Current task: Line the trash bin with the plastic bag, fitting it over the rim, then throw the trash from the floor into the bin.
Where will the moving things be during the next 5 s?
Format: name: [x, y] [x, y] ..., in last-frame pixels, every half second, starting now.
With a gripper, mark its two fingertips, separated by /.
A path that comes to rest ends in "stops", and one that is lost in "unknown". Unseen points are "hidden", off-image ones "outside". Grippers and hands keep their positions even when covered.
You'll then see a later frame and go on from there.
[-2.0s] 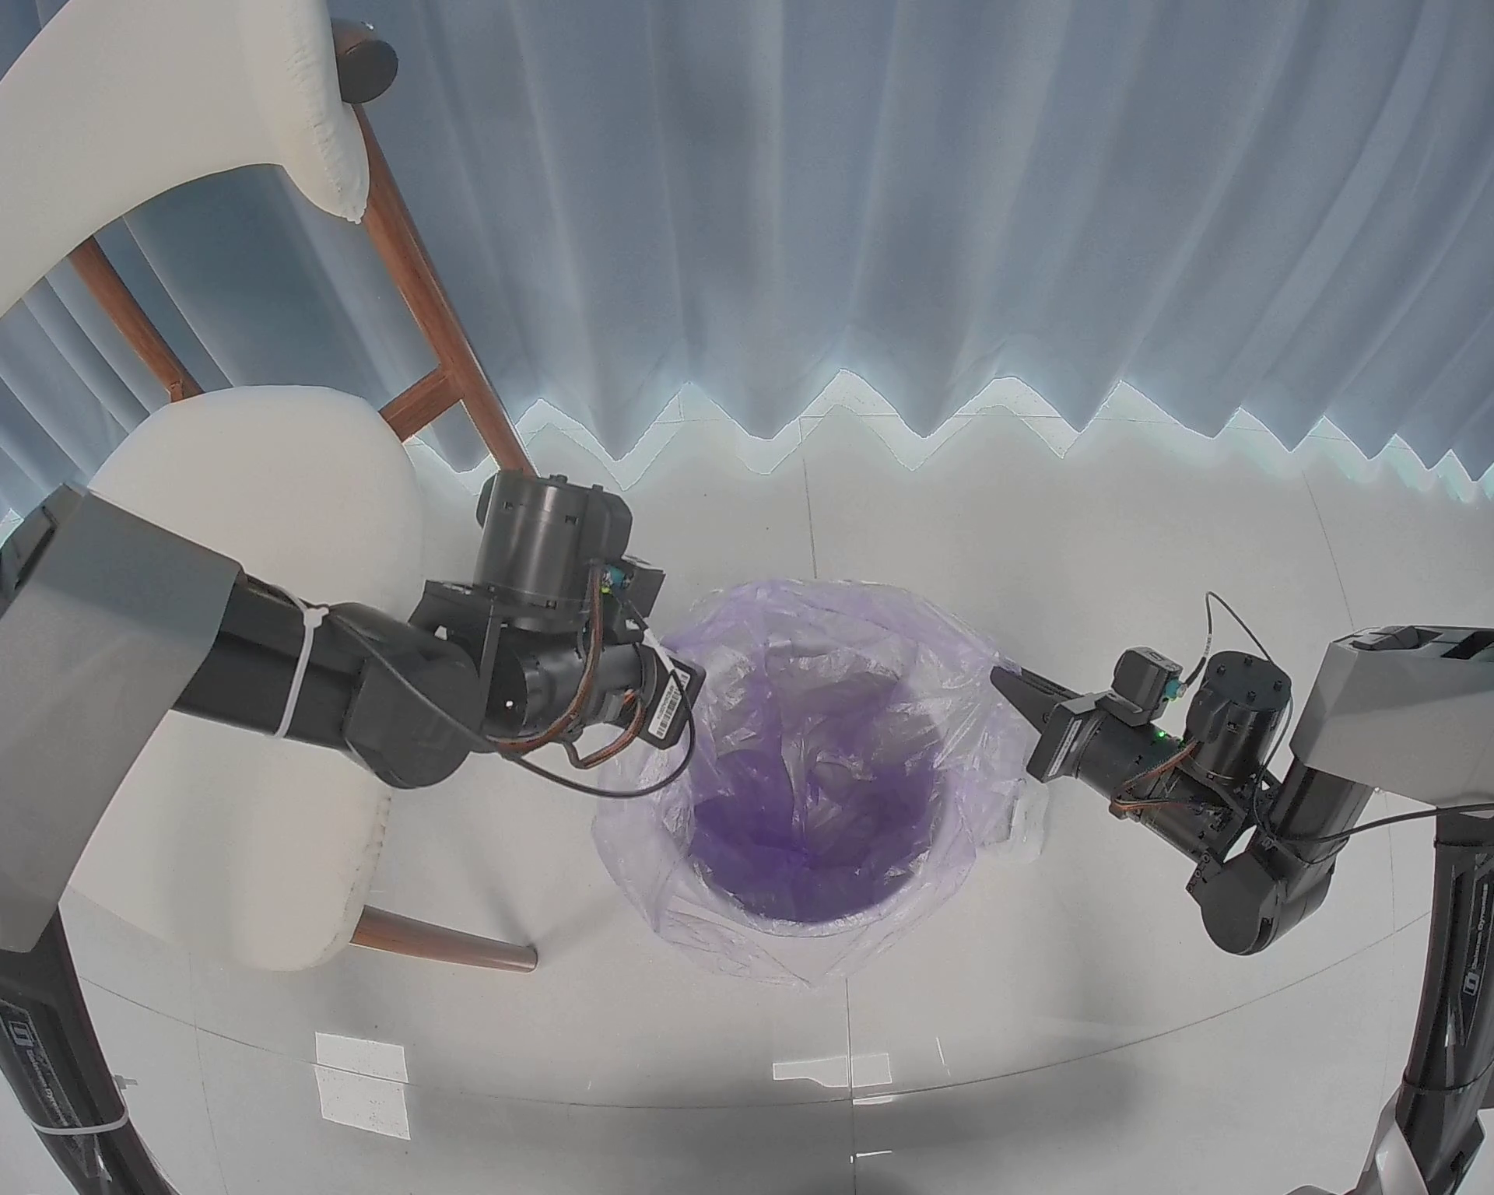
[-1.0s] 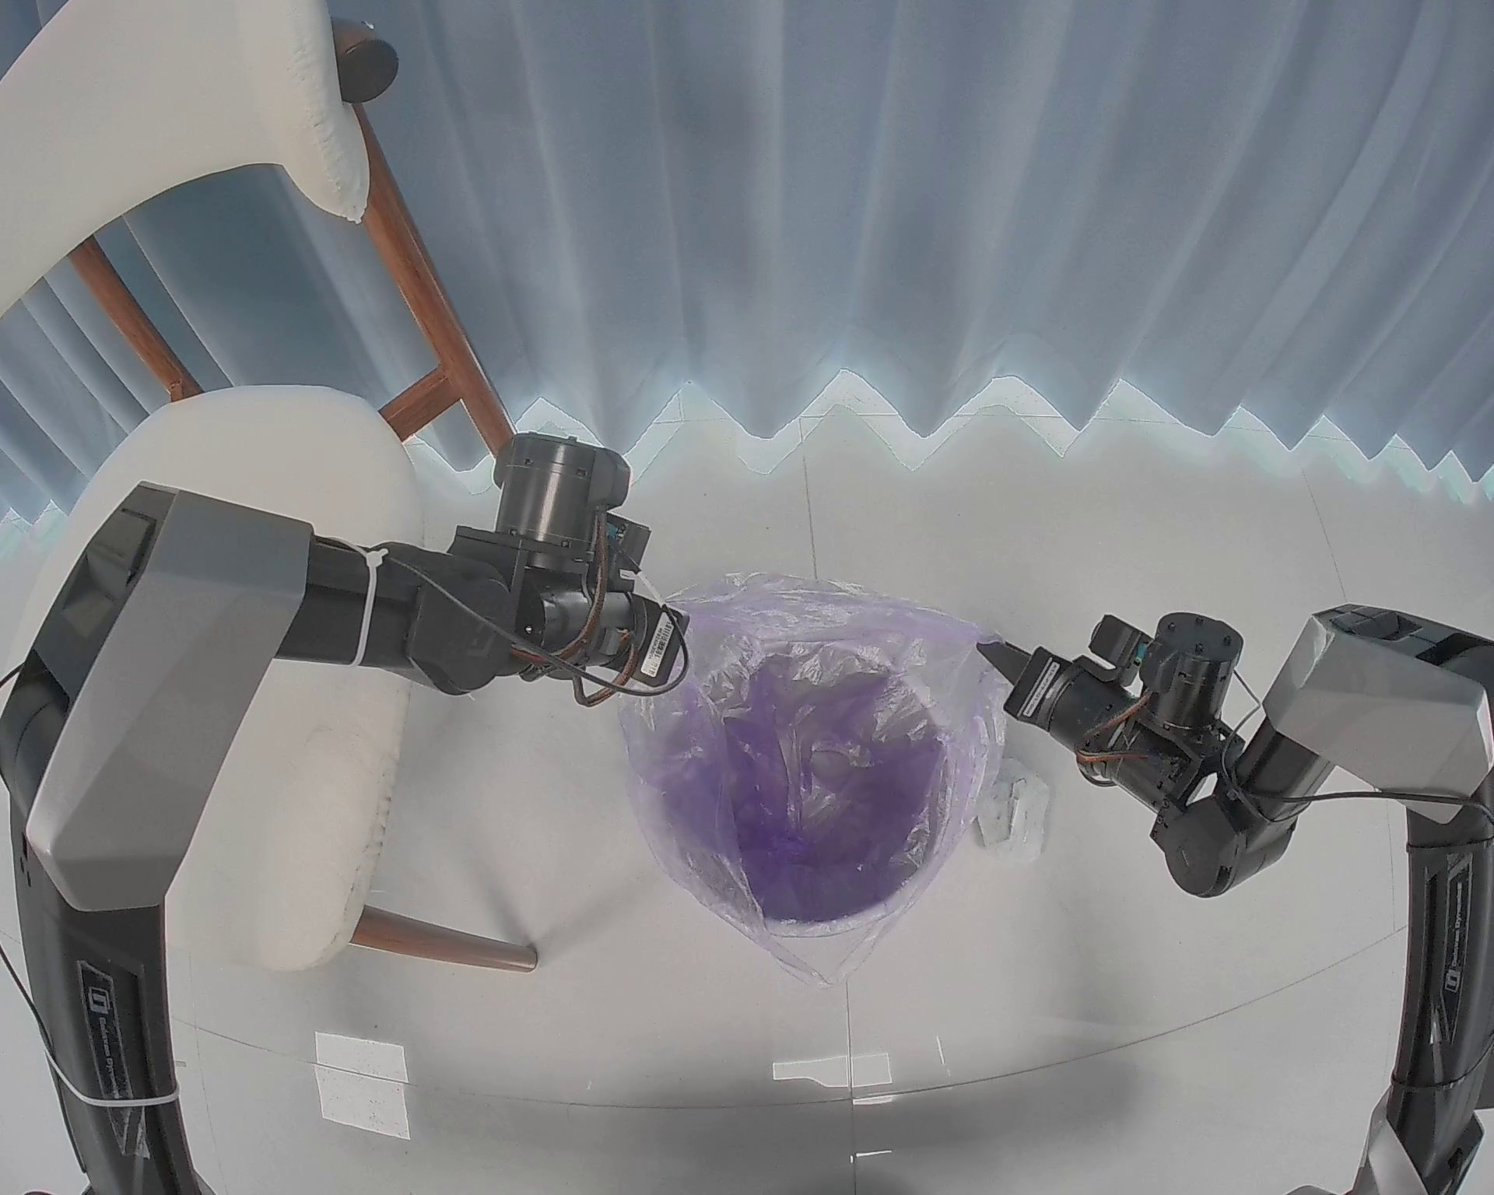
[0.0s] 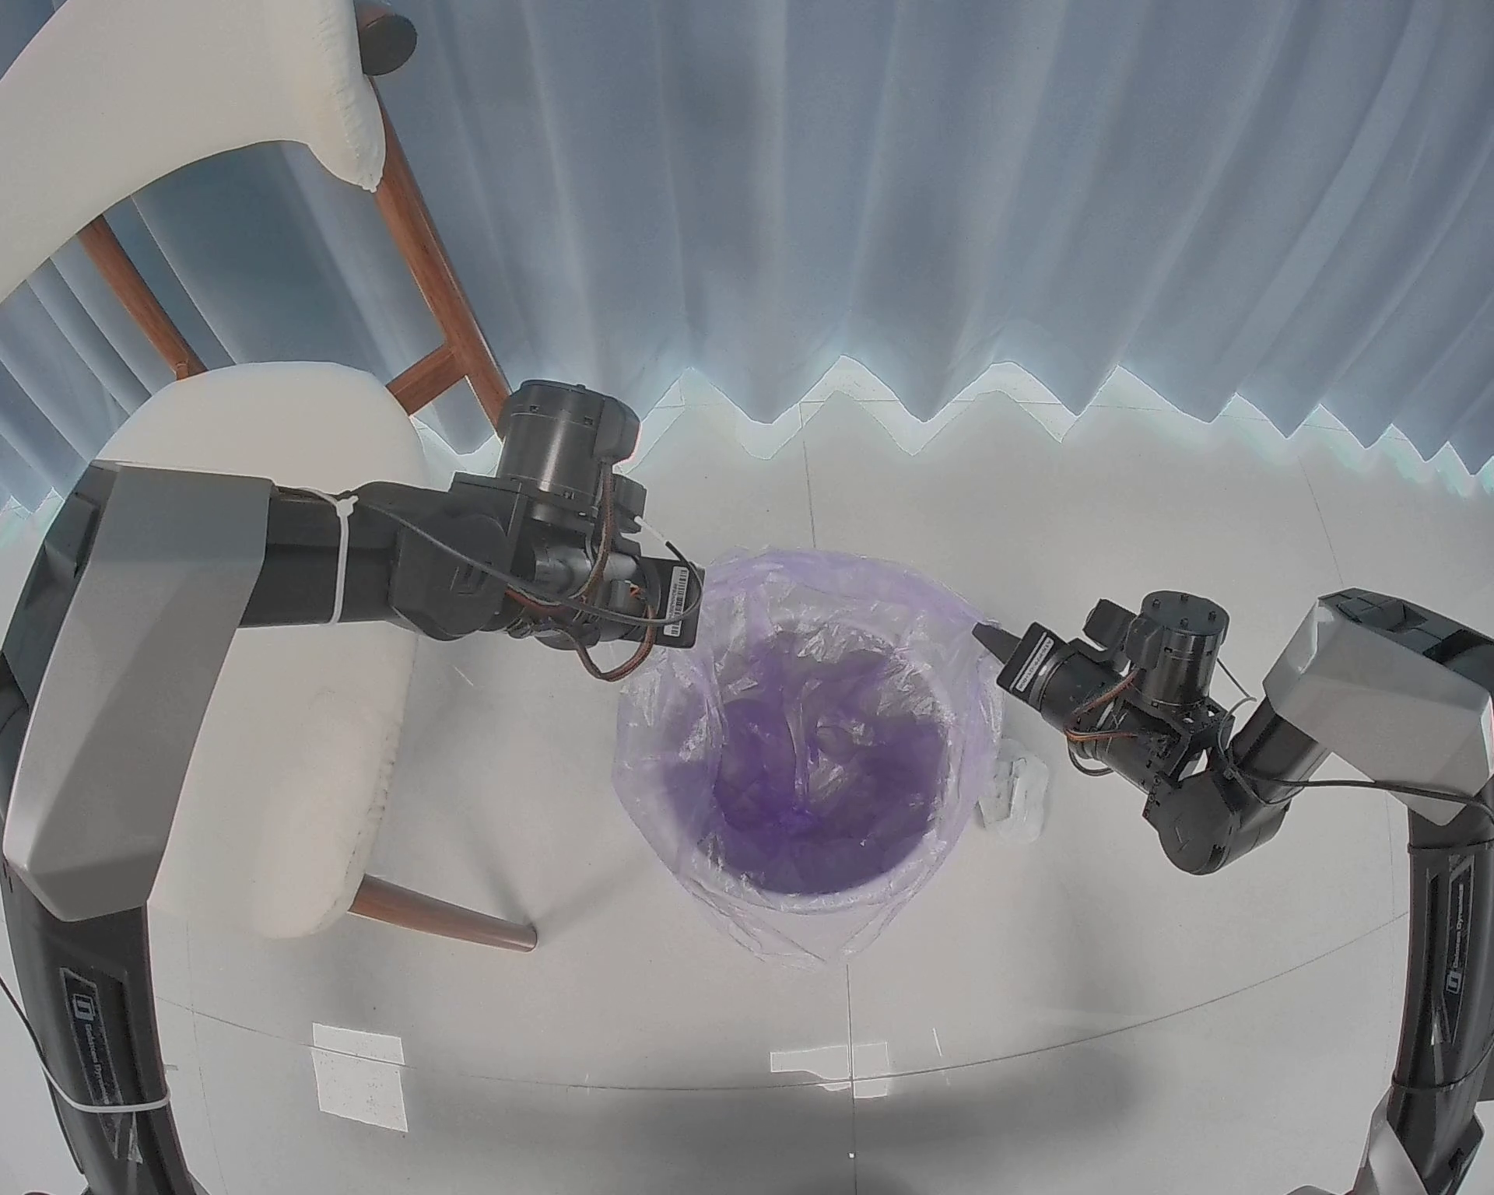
purple plastic bag: [808, 754] [812, 744] [815, 736] [817, 751] [827, 810] [824, 853] [818, 858] stops
round white trash bin: [817, 763] [816, 755] [815, 752] [817, 773] [819, 833] [819, 859] stops
robot's left gripper: [674, 611]/[680, 612] [684, 586]/[689, 586] [688, 585]/[694, 586] [694, 583]/[700, 584] [681, 628]/[687, 629] [643, 725]/[649, 726] [648, 702]/[654, 703] [640, 724]/[646, 725] [633, 737]/[639, 738] [620, 737]/[637, 740] [557, 724]/[677, 744]
robot's right gripper: [979, 637]/[983, 639] [987, 643]/[991, 645] [989, 639]/[992, 641] [990, 642]/[994, 645] [994, 673]/[998, 674] [994, 728]/[998, 729] [981, 714]/[984, 715] [971, 729]/[975, 729] [966, 752]/[976, 754] [993, 772]/[1055, 787] [1128, 709]/[1179, 739]

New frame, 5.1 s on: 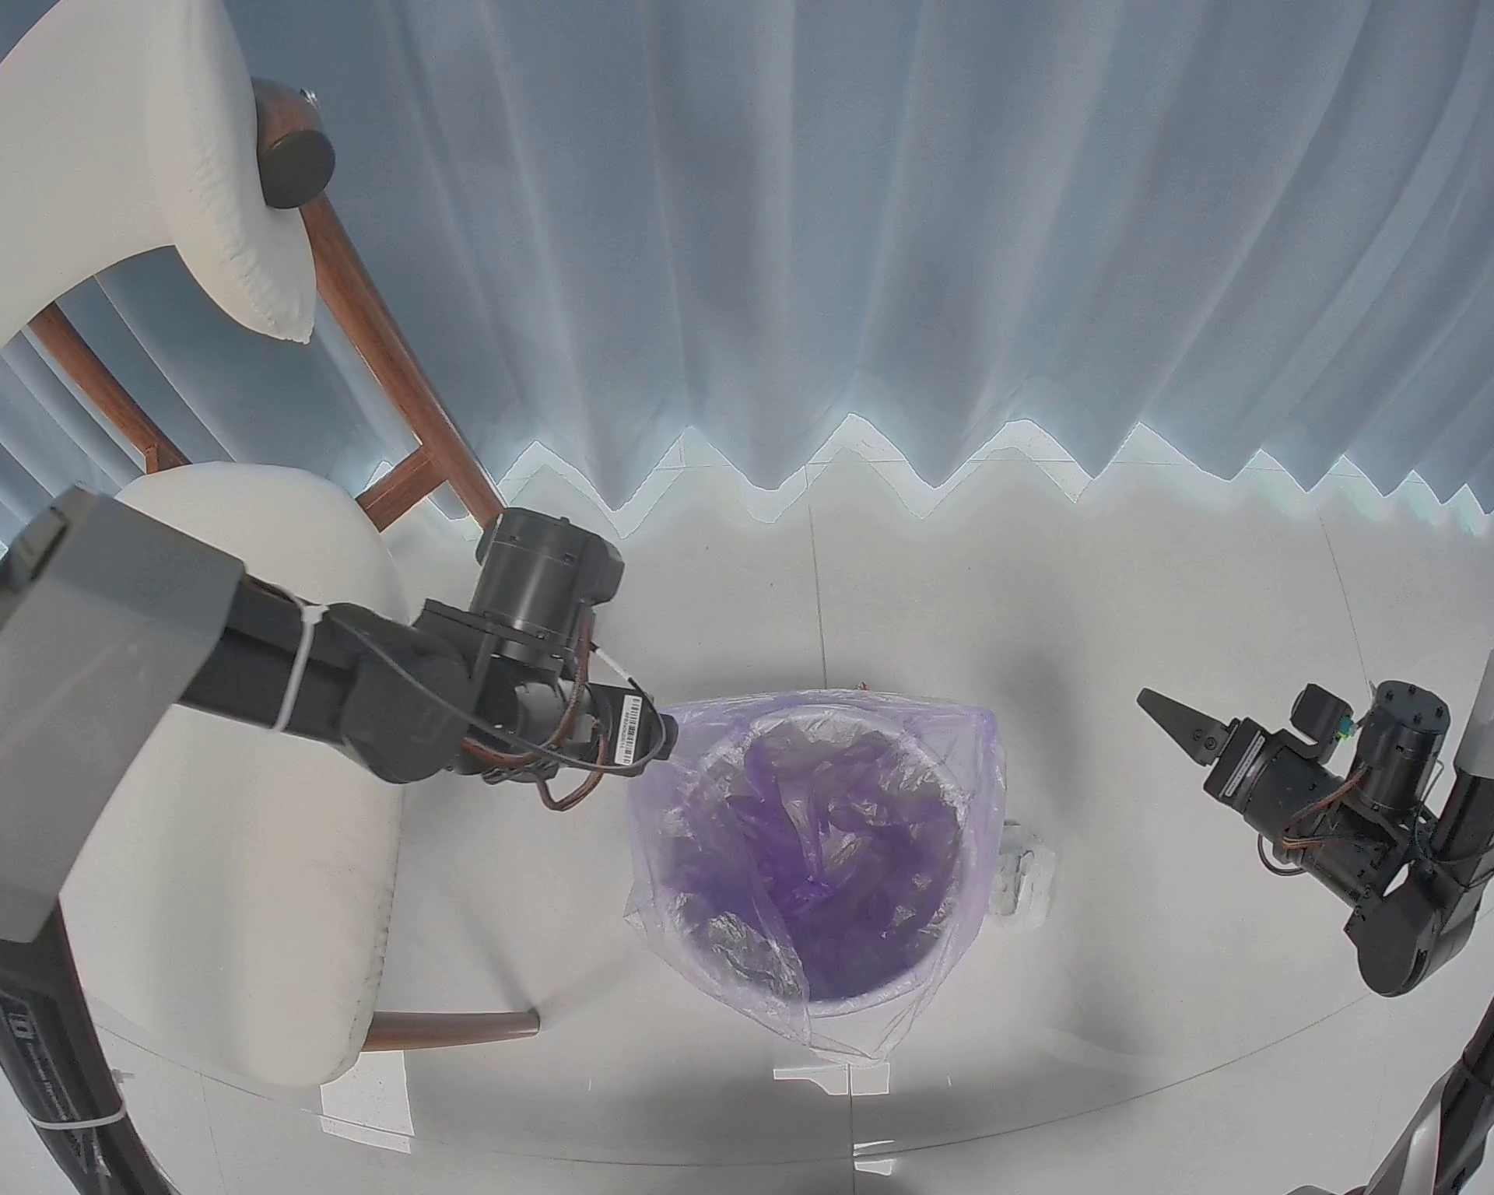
purple plastic bag: [817, 868] [817, 868] [817, 868] [817, 865] [816, 836] [812, 766] [812, 767] [812, 776] [805, 779] stops
round white trash bin: [819, 861] [819, 861] [819, 861] [819, 858] [819, 830] [817, 761] stops
robot's left gripper: [546, 718]/[669, 738] [536, 766]/[666, 774] [565, 792]/[662, 746] [622, 862]/[710, 768] [551, 872]/[639, 779] [613, 918]/[722, 854] [627, 863]/[741, 828] [623, 834]/[730, 797] [647, 862]/[653, 861] [599, 922]/[605, 920] [598, 912]/[603, 911]
robot's right gripper: [1142, 707]/[1193, 737] [1190, 723]/[1238, 748] [1215, 738]/[1263, 756] [1225, 741]/[1273, 758] [1234, 744]/[1282, 761] [1238, 740]/[1286, 757] [1241, 742]/[1290, 759] [1240, 751]/[1289, 768] [1239, 751]/[1289, 769] [1239, 753]/[1289, 771] [1222, 776]/[1274, 792]

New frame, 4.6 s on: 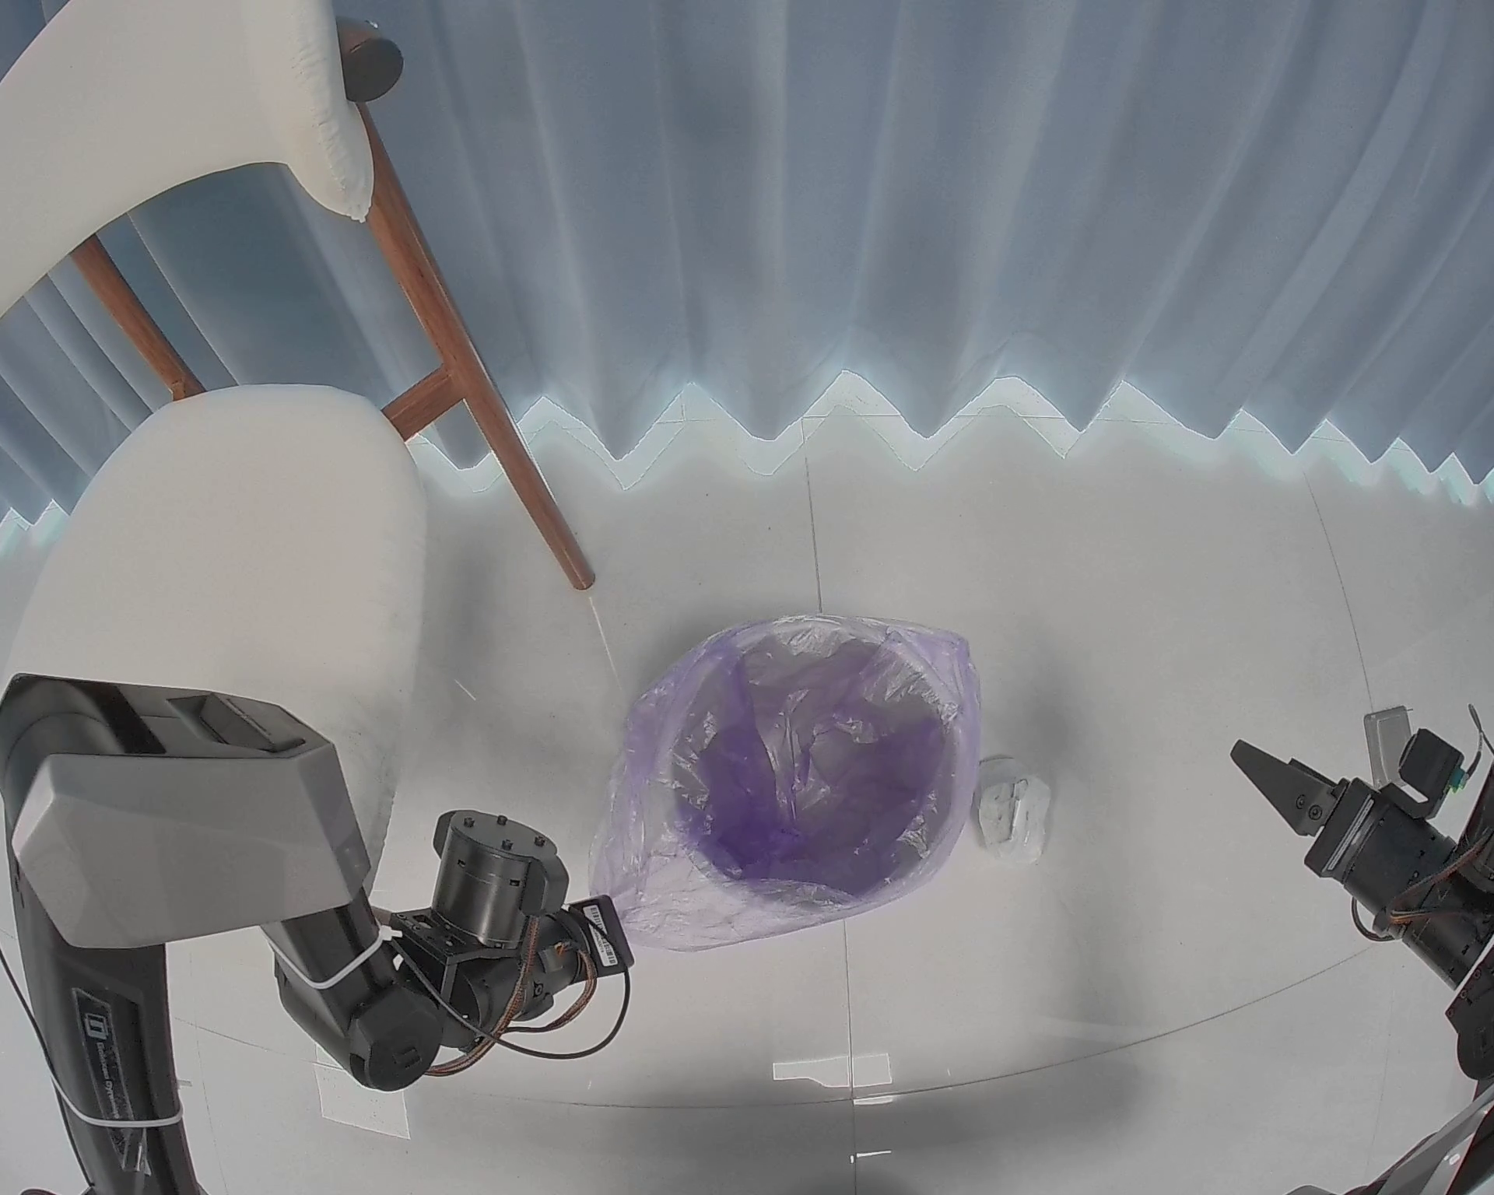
purple plastic bag: [794, 782] [797, 782] [801, 782] [813, 780] [839, 775] [848, 773] [831, 774] [817, 773] [815, 761] stops
round white trash bin: [817, 770] [816, 769] [815, 768] [829, 766] [865, 761] [874, 756] [843, 748] [817, 743] stops
robot's left gripper: [600, 924]/[605, 922] [602, 913]/[607, 912] [618, 912]/[624, 912] [629, 913]/[635, 913] [631, 922]/[637, 923] [631, 930]/[636, 931] [637, 921]/[643, 922] [657, 917]/[663, 918] [657, 914]/[662, 916] [623, 895]/[628, 897] [618, 883]/[631, 888]
robot's right gripper: [1236, 760]/[1286, 779] [1197, 798]/[1248, 811] [1006, 809]/[1081, 846] [914, 816]/[1004, 830] [966, 829]/[971, 830] [967, 812]/[972, 812] [931, 791]/[936, 792] [992, 829]/[997, 829] [994, 829]/[998, 830] [968, 826]/[972, 827] [968, 826]/[972, 826]

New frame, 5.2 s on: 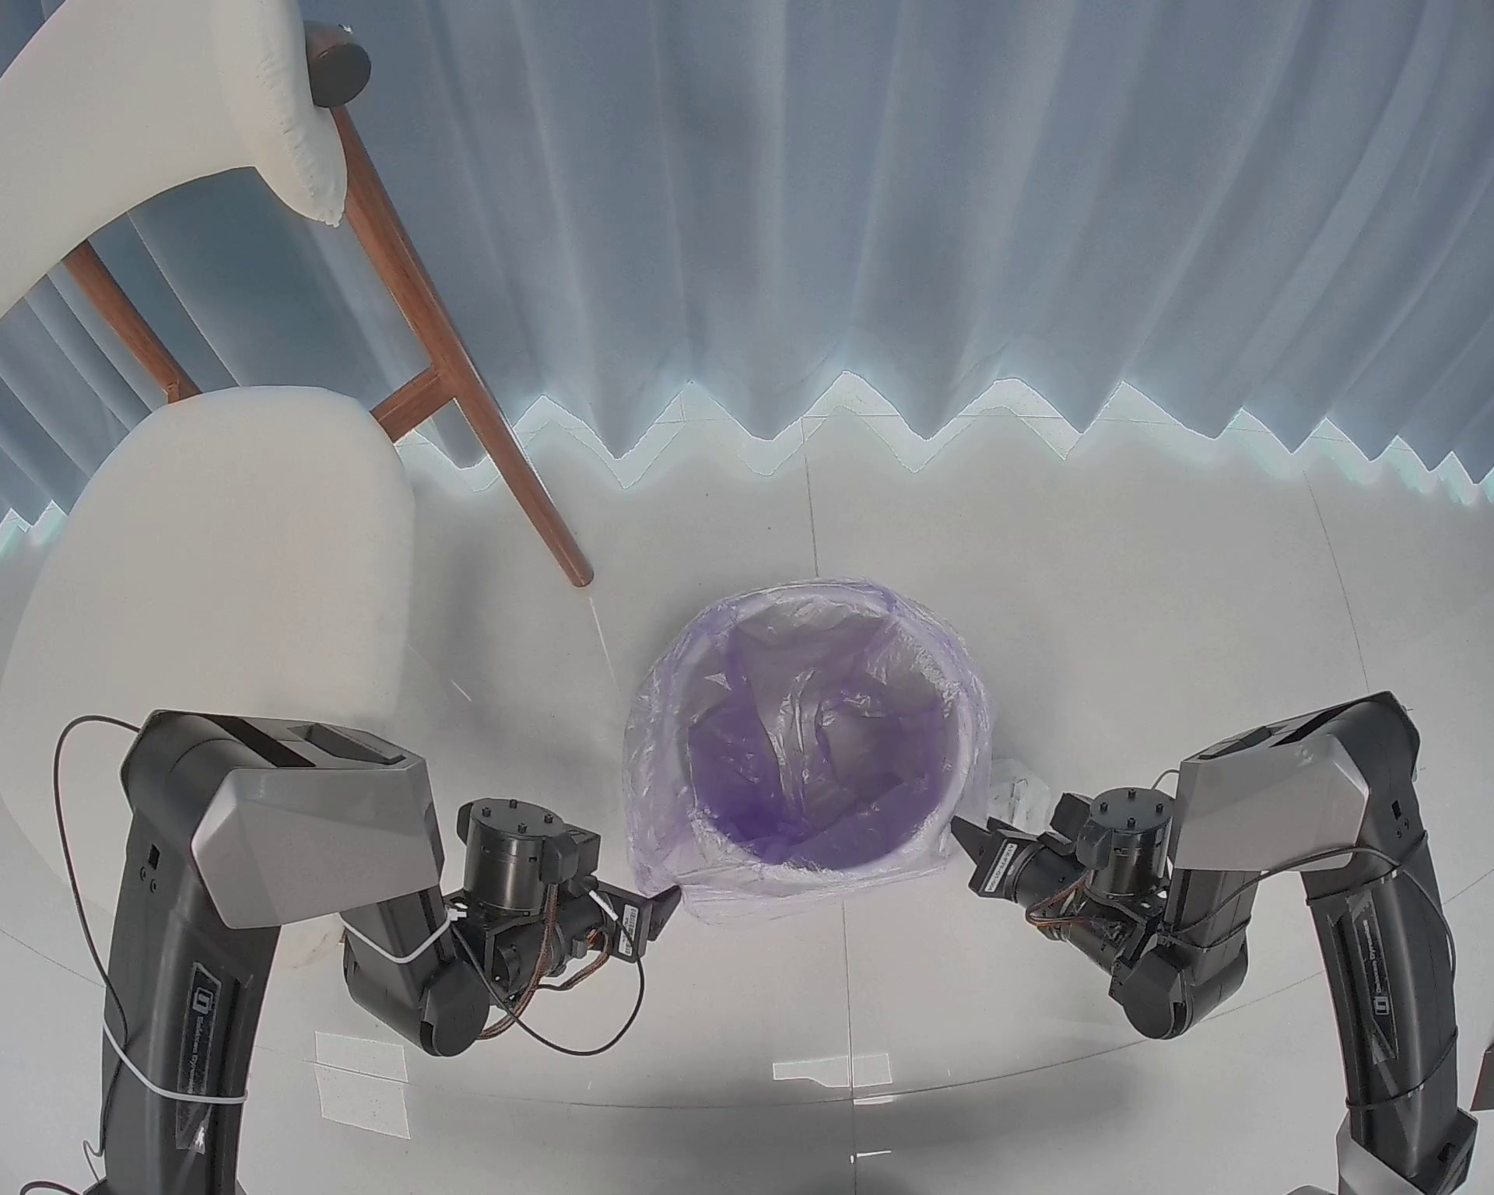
purple plastic bag: [810, 752] [812, 762] [813, 772] [815, 788] [815, 832] [815, 876] stops
round white trash bin: [819, 740] [820, 750] [821, 760] [822, 778] [825, 827] [828, 877] stops
robot's left gripper: [594, 866]/[673, 893] [554, 892]/[660, 937] [553, 872]/[673, 939] [525, 738]/[655, 813] [475, 741]/[633, 818] [398, 897]/[539, 1031] [395, 941]/[530, 1083] [391, 969]/[523, 1117] [385, 968]/[516, 1115] [373, 964]/[504, 1113] [372, 964]/[504, 1114]
robot's right gripper: [955, 830]/[987, 835] [955, 833]/[1031, 845] [1012, 815]/[1086, 828] [1061, 730]/[1123, 746] [1024, 713]/[1086, 715] [977, 741]/[1037, 741] [942, 761]/[1003, 760] [967, 776]/[970, 776] [970, 780]/[973, 779] [1006, 765]/[1032, 767] [971, 800]/[1030, 800]

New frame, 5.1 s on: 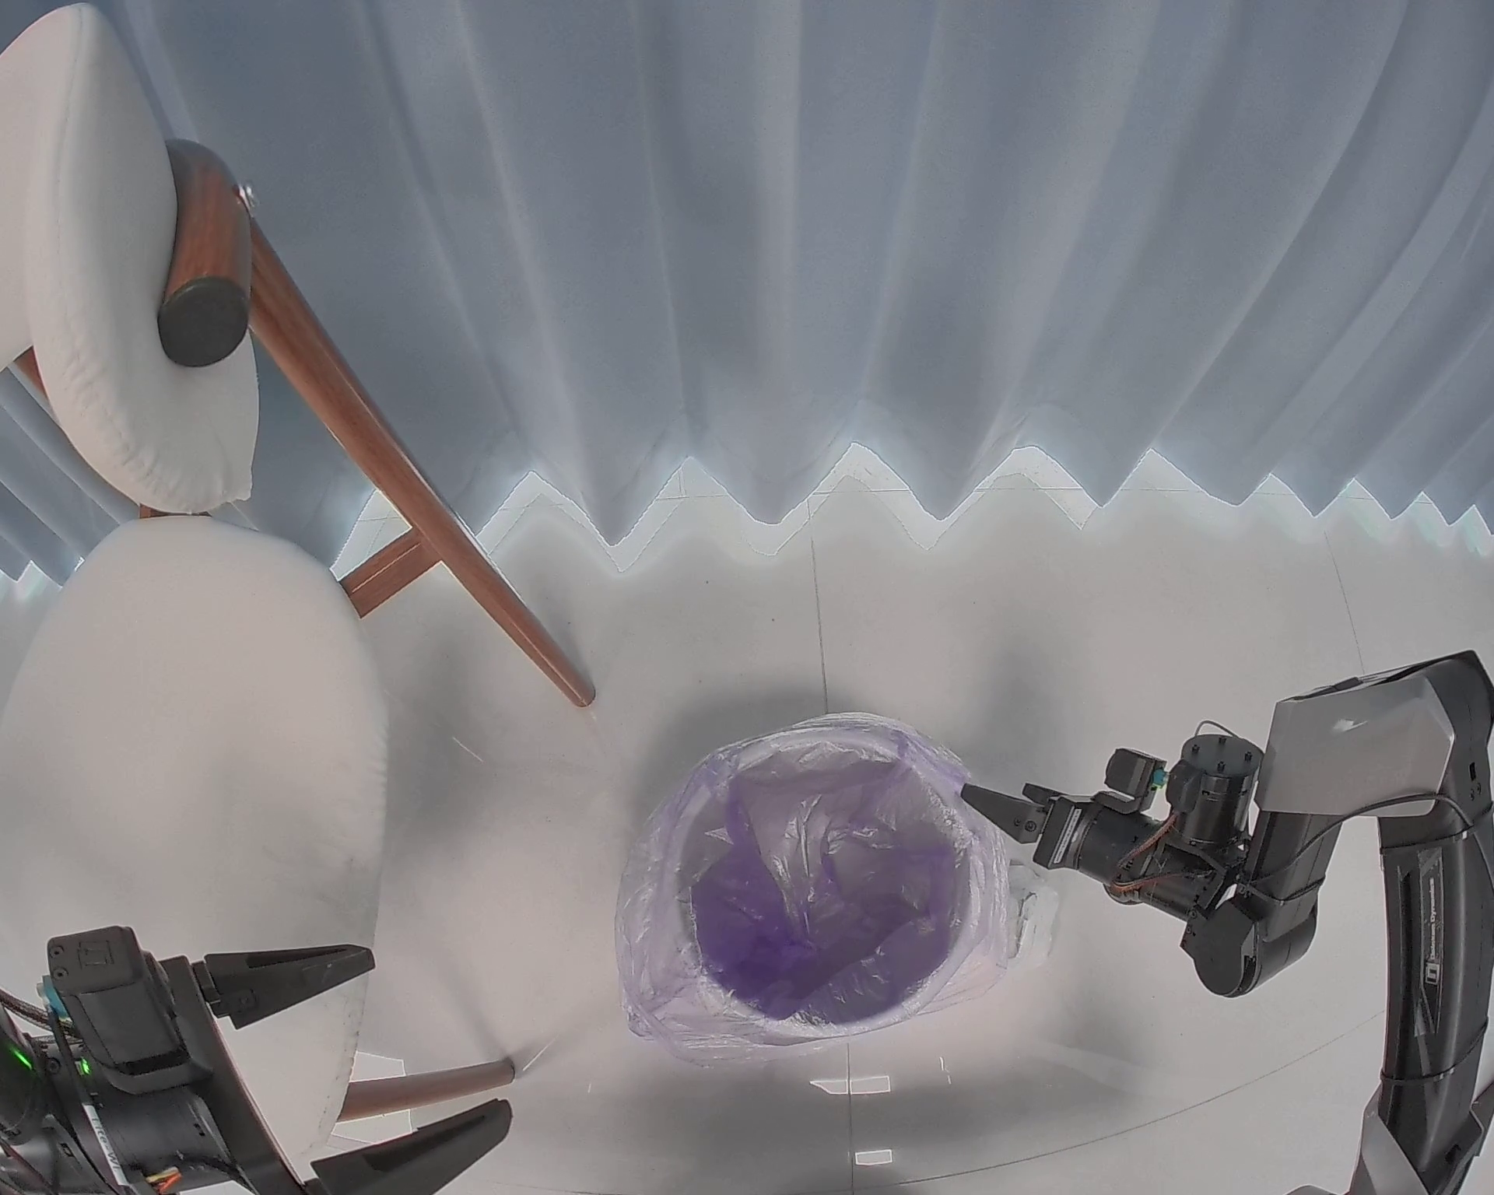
robot's left gripper: [372, 964]/[504, 1115] [373, 976]/[504, 1124] [361, 974]/[492, 1114] [338, 956]/[465, 1095] [281, 901]/[398, 1031] [222, 853]/[322, 961] [195, 853]/[298, 971] [88, 865]/[176, 1020] outside/[64, 910] [88, 1020]/[193, 1100] [212, 1045]/[276, 1117]
robot's right gripper: [968, 801]/[1026, 802] [954, 804]/[1011, 804] [969, 800]/[972, 800] [963, 812]/[966, 812] [958, 813]/[962, 814] [950, 778]/[1016, 803] [1044, 766]/[1110, 797] [1186, 782]/[1246, 797] [1245, 799]/[1302, 801] [1261, 823]/[1317, 820] [1262, 833]/[1320, 830]

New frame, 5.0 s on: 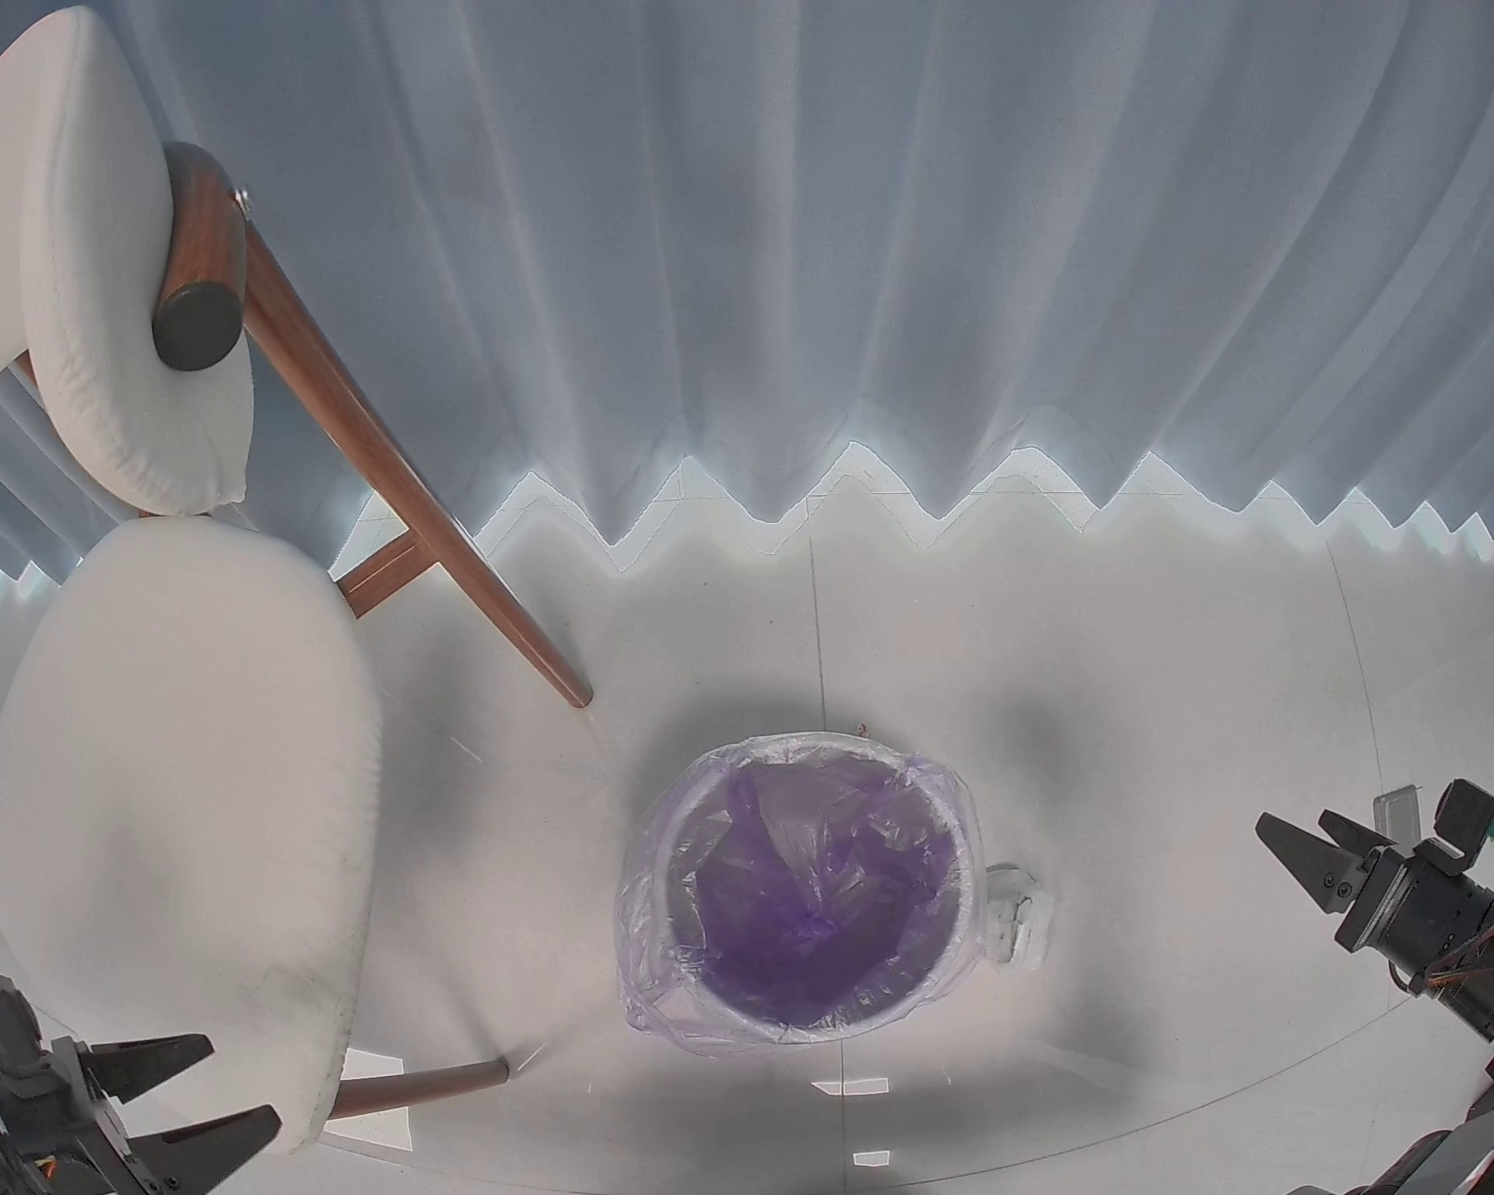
purple plastic bag: [803, 892] [705, 896] [689, 902] [673, 907] [670, 908] [670, 908] [670, 908] [670, 908] [671, 914] [674, 942] [724, 957]
round white trash bin: [815, 889] [705, 892] [688, 898] [671, 904] [668, 906] [668, 906] [668, 906] [668, 906] [670, 911] [682, 936] [732, 948]
robot's left gripper: [212, 1045]/[276, 1117] [281, 1064]/[368, 1142] [353, 998]/[475, 1045] [347, 1002]/[469, 1038] [426, 1029]/[553, 1065] [473, 985]/[602, 1015] [419, 937]/[541, 980] [366, 945]/[483, 992] [325, 931]/[437, 980] [282, 896]/[390, 927] [290, 883]/[396, 915]
robot's right gripper: [1262, 833]/[1320, 830] [1249, 847]/[1307, 840] [1201, 879]/[1269, 849] [1006, 811]/[1104, 782] [959, 825]/[1059, 810] [885, 897]/[993, 878] [804, 911]/[918, 878] [757, 934]/[868, 898] [747, 943]/[848, 913] [786, 932]/[813, 925] [853, 919]/[866, 916]

